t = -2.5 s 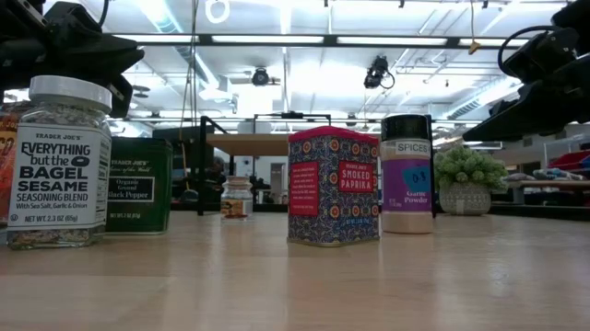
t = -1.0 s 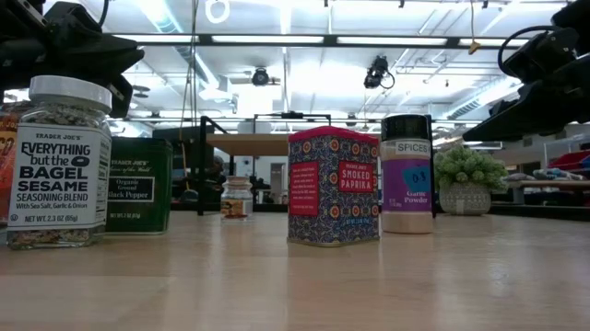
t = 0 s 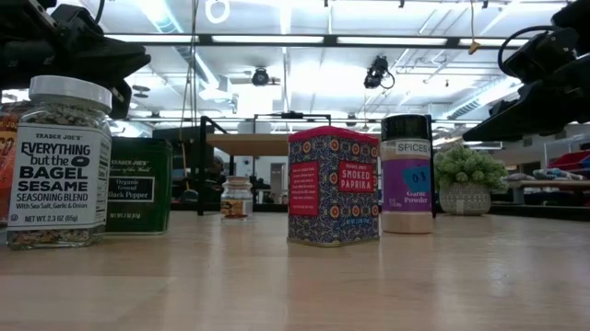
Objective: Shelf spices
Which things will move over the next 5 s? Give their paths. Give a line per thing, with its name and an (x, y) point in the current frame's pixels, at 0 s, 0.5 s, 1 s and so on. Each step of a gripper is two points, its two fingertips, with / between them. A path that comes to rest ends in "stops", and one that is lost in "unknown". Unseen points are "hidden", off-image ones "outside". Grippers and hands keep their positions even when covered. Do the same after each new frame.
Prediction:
robot's left gripper: (149, 58)/(144, 51) (160, 78)/(157, 72) (188, 33)/(185, 27) (196, 22)/(195, 19) (211, 59)/(207, 45) (215, 77)/(212, 63) (228, 34)/(222, 14) (242, 68)/(238, 32) (257, 76)/(257, 31) (282, 76)/(303, 36) (313, 134)/(354, 113)

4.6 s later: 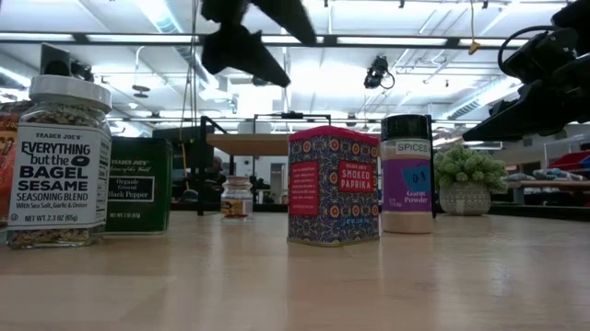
smoked paprika tin: (334, 187) (332, 187) (331, 187) (329, 187) (340, 168) (372, 98) (341, 59) (309, 69) (287, 85) (272, 97) (254, 114)
robot's left gripper: (289, 85)/(315, 48) (319, 139)/(364, 119) (307, 150)/(356, 134) (304, 170)/(350, 158) (314, 163)/(349, 154) (353, 87)/(379, 67) (326, 53)/(341, 36) (294, 56)/(296, 48) (278, 84)/(281, 77) (266, 94)/(266, 88) (252, 108)/(252, 104)

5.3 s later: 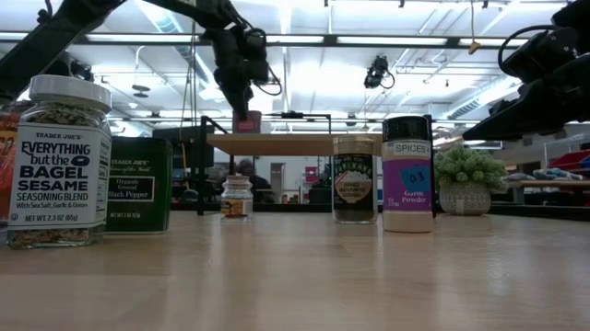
robot's left gripper: (245, 125)/(242, 123) (247, 125)/(244, 122) (250, 124)/(248, 122) (250, 124)/(248, 122) (249, 126)/(248, 123) (248, 125)/(247, 123) (251, 107)/(252, 105) (271, 64)/(269, 46) (312, 55)/(314, 39) (318, 74)/(326, 58) (246, 65)/(251, 47)

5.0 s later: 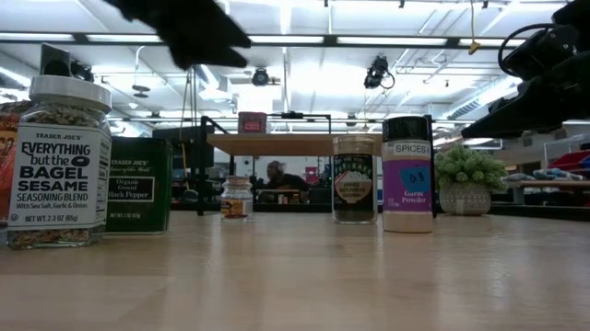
robot's left gripper: (246, 65)/(251, 47) (236, 75)/(238, 57) (233, 81)/(236, 67) (228, 81)/(230, 70) (209, 78)/(209, 69) (174, 89)/(165, 73) (171, 92)/(161, 79) stops
robot's right gripper: (472, 131)/(461, 136) (472, 131)/(461, 136) (471, 123)/(461, 133) (467, 66)/(453, 84) (395, 27)/(386, 47) (338, 9)/(333, 31) (319, 62)/(321, 73) (343, 102)/(349, 112) (346, 103)/(354, 119) (353, 122)/(364, 134) (346, 158)/(359, 163)

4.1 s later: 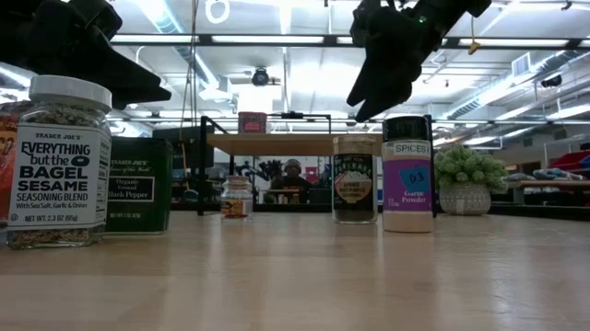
dark furikake seasoning jar: (355, 180) (354, 180) (352, 180) (351, 180) (347, 165) (341, 105) (350, 80) (364, 93) (370, 108) (374, 117) (376, 119)
robot's right gripper: (349, 105)/(357, 122) (355, 133)/(366, 143) (339, 159)/(350, 164) (336, 160)/(346, 163) (333, 148)/(342, 154) (329, 87)/(338, 99) (338, 50)/(346, 61) (351, 80)/(360, 88) (360, 90)/(368, 98) (364, 104)/(370, 110) (366, 108)/(372, 114)

